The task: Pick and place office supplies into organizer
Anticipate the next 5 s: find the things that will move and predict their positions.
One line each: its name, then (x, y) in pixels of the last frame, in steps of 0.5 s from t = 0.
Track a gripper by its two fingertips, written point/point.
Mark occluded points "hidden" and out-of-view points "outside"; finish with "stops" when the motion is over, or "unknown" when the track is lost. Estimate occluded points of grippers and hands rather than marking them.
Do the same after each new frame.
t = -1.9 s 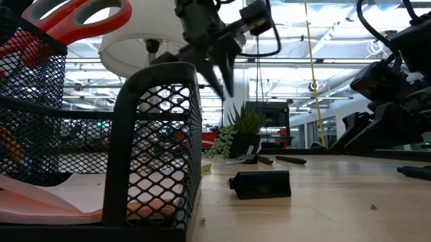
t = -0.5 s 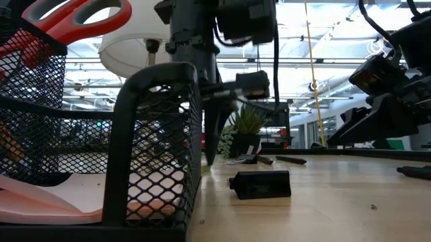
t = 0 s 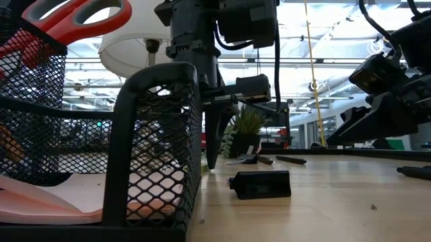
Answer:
yellow eraser: (201, 169) hidden hidden hidden hidden (222, 89) (206, 32) hidden hidden hidden hidden
robot's left gripper: (184, 169)/(208, 168) (188, 171)/(200, 171) (190, 171)/(200, 171) (196, 163)/(206, 162) (206, 152)/(216, 150) (218, 91)/(227, 87) (194, 20)/(200, 9) outside outside outside outside

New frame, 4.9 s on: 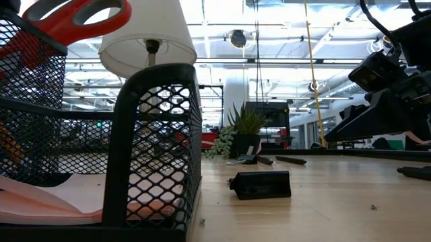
robot's left gripper: outside outside outside outside outside outside outside outside outside outside (256, 16)/outside

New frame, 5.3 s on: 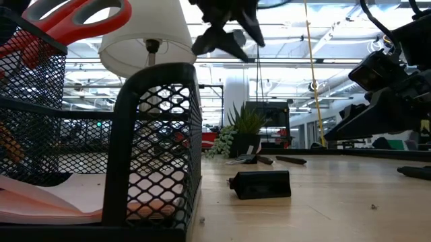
robot's left gripper: (249, 61)/(262, 46) (236, 94)/(247, 84) (237, 75)/(247, 66) (236, 114)/(250, 108) (231, 119)/(250, 113) (232, 129)/(252, 126) (230, 128)/(258, 124) (230, 131)/(257, 127) (233, 131)/(261, 125) (238, 134)/(267, 128) (237, 140)/(262, 138)

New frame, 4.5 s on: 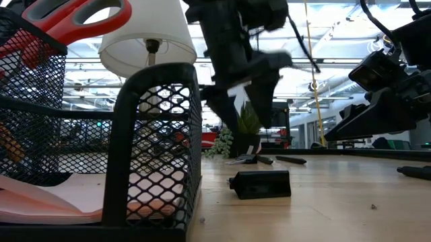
black binder clip: (244, 159) (244, 159) (244, 159) (244, 159) (245, 159) (245, 160) (251, 160) (262, 160) stops
robot's left gripper: (238, 134)/(267, 128) (237, 140)/(262, 138) (242, 140)/(267, 138) (239, 156)/(264, 158) (237, 165)/(261, 168) (244, 165)/(255, 167) (246, 164)/(257, 165) (258, 163)/(271, 161) (260, 163)/(273, 159) stops

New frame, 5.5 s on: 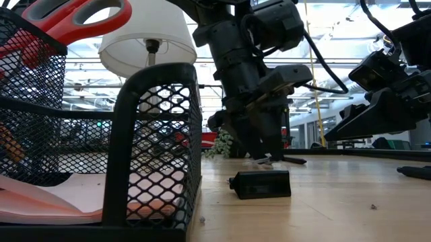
black binder clip: (265, 159) (265, 159) (267, 158) (267, 158) (259, 160) (243, 127) (224, 69) hidden hidden hidden hidden
robot's left gripper: (263, 162)/(276, 159) (263, 162)/(276, 158) (265, 161)/(277, 158) (265, 161)/(277, 158) (260, 163)/(271, 160) (242, 146)/(252, 140) (214, 76)/(225, 62) (158, 6)/(157, 0) (174, 55)/(178, 47) (196, 101)/(224, 94) (162, 144)/(197, 144)

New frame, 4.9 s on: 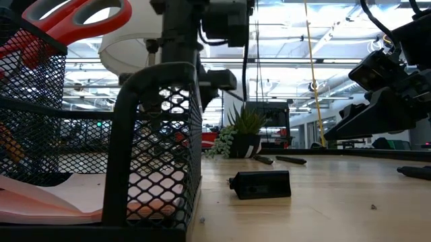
robot's left gripper: (159, 136)/(191, 137) (185, 147)/(219, 142) (168, 147)/(203, 146) (165, 155)/(199, 154) (168, 162)/(202, 160) (162, 166)/(196, 165) (168, 166)/(188, 166) (166, 167)/(186, 167) (167, 158)/(188, 157) (172, 146)/(185, 144) (166, 148)/(198, 146)

